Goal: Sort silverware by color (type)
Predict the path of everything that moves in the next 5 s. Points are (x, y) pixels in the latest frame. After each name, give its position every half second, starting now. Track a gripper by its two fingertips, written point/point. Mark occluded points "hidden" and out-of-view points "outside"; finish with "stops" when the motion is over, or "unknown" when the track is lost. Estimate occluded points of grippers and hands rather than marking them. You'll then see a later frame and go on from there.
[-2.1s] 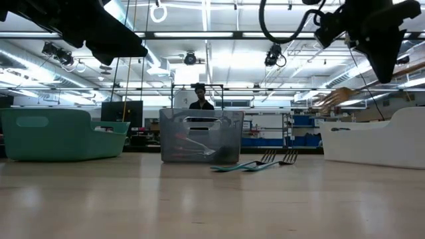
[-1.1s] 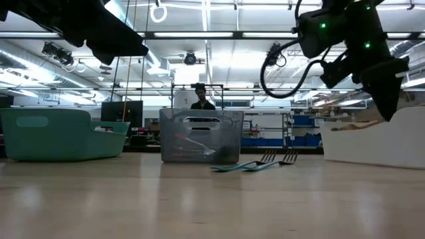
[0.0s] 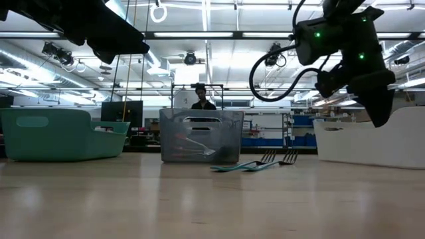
robot's right gripper: (382, 133)/(382, 132) (377, 134)/(378, 133) (378, 134)/(378, 133) (381, 134)/(381, 133) (390, 133)/(390, 130) (389, 126)/(390, 125) (370, 106)/(372, 106) (368, 103)/(369, 104) (347, 101)/(348, 104) (327, 94)/(329, 100) (301, 96)/(302, 102)

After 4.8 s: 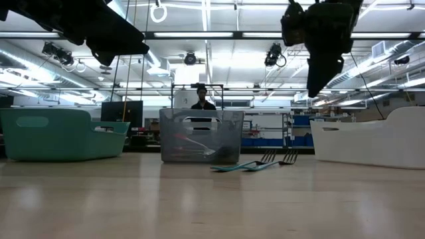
teal-handled fork: (272, 163) (272, 163) (272, 163) (272, 163) (274, 163) (277, 163) (283, 163) (286, 160) (280, 150) (268, 135) (239, 113)
teal-handled fork: (246, 163) (246, 163) (246, 163) (246, 163) (246, 163) (246, 163) (239, 162) (230, 161) stops
robot's left gripper: (148, 49)/(143, 38) (148, 47)/(144, 36) (150, 42)/(146, 30) (151, 40)/(146, 27) (151, 40)/(146, 28) (151, 40)/(146, 28) (150, 41)/(146, 29) (147, 57)/(144, 44) (141, 91)/(139, 78) (182, 80)/(177, 77) (204, 84)/(197, 90)
robot's right gripper: (309, 89)/(311, 96) (293, 112)/(292, 117) (280, 118)/(271, 120) (276, 158)/(269, 155) (277, 164)/(269, 160) (290, 167)/(280, 165) (292, 170)/(290, 170) (295, 165)/(295, 165) (281, 153)/(281, 153) (262, 136)/(262, 136) (242, 115)/(243, 116)

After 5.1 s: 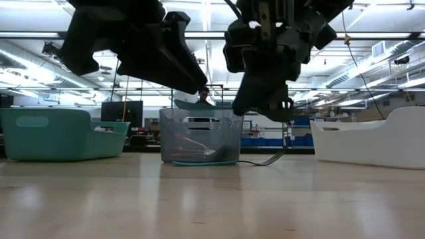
teal-handled fork: (232, 108) (228, 87) (225, 84) (224, 79) (215, 79) (178, 87) (150, 80) (135, 68) (116, 74) (100, 89) (88, 99)
robot's left gripper: (205, 83)/(198, 90) (204, 87)/(197, 97) (203, 88)/(198, 95) (202, 91)/(201, 93) (195, 98)/(195, 98) (160, 111)/(160, 111) (133, 94)/(133, 94) (114, 86)/(114, 87) (113, 84)/(113, 84) (100, 103)/(101, 104) (85, 109)/(85, 109)
robot's right gripper: (237, 110)/(237, 110) (216, 87)/(216, 88) (212, 83)/(213, 84) (211, 76)/(211, 77) (209, 72)/(211, 82) (203, 68)/(207, 95) (204, 76)/(207, 99) (195, 71)/(198, 90) (192, 53)/(200, 65) (194, 54)/(203, 65) (196, 58)/(204, 68)

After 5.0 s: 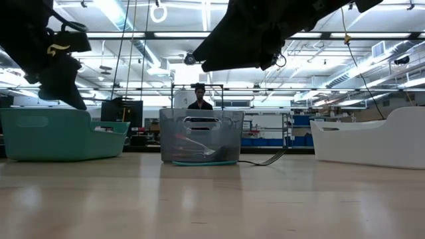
teal-handled fork: (88, 99) (72, 114) (71, 119) (71, 124) hidden hidden hidden hidden hidden hidden hidden
robot's left gripper: (85, 109)/(85, 109) (74, 123)/(74, 123) (71, 128)/(71, 128) (73, 127)/(73, 128) (72, 127)/(76, 128) (89, 108)/(93, 109) (104, 96)/(107, 95) (126, 75)/(126, 71) (130, 45)/(122, 35) (132, 21)/(122, 8) (137, 8)/outside
robot's right gripper: (196, 58)/(204, 68) (196, 58)/(204, 68) (196, 58)/(204, 68) (196, 57)/(204, 68) (196, 57)/(204, 68) (200, 64)/(207, 73) (209, 80)/(215, 86) (234, 113)/(235, 113) (236, 119)/(232, 120) (235, 119)/(231, 123) (234, 155)/(232, 151)

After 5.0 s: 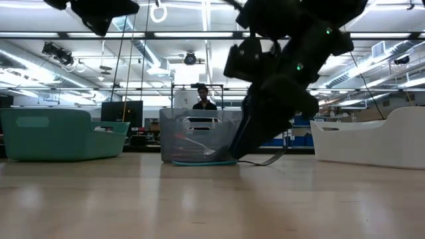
teal-handled fork: (230, 161) (230, 161) (229, 161) (230, 161) (234, 162) (234, 162) (236, 162) (238, 162) (226, 155) (203, 134) (185, 114)
robot's left gripper: (137, 8)/outside outside outside outside outside (143, 63)/(136, 54) (142, 86)/(136, 79) (147, 88)/(139, 84) (148, 95)/(133, 100) (155, 114)/(143, 127) (174, 105)/(164, 124)
robot's right gripper: (234, 155)/(232, 151) (230, 156)/(231, 151) (228, 158)/(230, 154) (230, 163)/(231, 159) (229, 150)/(230, 148) (246, 164)/(245, 161) (249, 167)/(248, 166) (248, 166)/(248, 166) (239, 160)/(239, 160) (212, 134)/(212, 135) (194, 113)/(194, 113)

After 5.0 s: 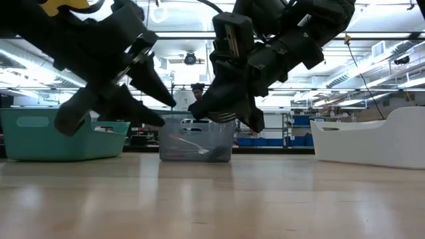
teal-handled fork: (185, 114) (181, 99) (179, 91) (177, 89) (169, 83) (148, 78) (122, 75) (109, 62) (101, 70) (89, 84) (78, 102)
robot's left gripper: (174, 105)/(164, 124) (182, 100)/(174, 117) (185, 98)/(181, 107) (183, 102)/(183, 102) (181, 99)/(181, 99) (153, 97)/(153, 97) (124, 100)/(124, 100) (116, 74)/(116, 74) (112, 85)/(112, 85) (100, 97)/(100, 98) (83, 114)/(84, 114)
robot's right gripper: (194, 113)/(194, 113) (184, 98)/(185, 99) (181, 89)/(181, 90) (181, 88)/(181, 89) (177, 74)/(181, 90) (180, 68)/(183, 93) (182, 60)/(184, 84) (183, 46)/(184, 69) (184, 48)/(187, 67) (185, 44)/(189, 62) (185, 46)/(189, 63)

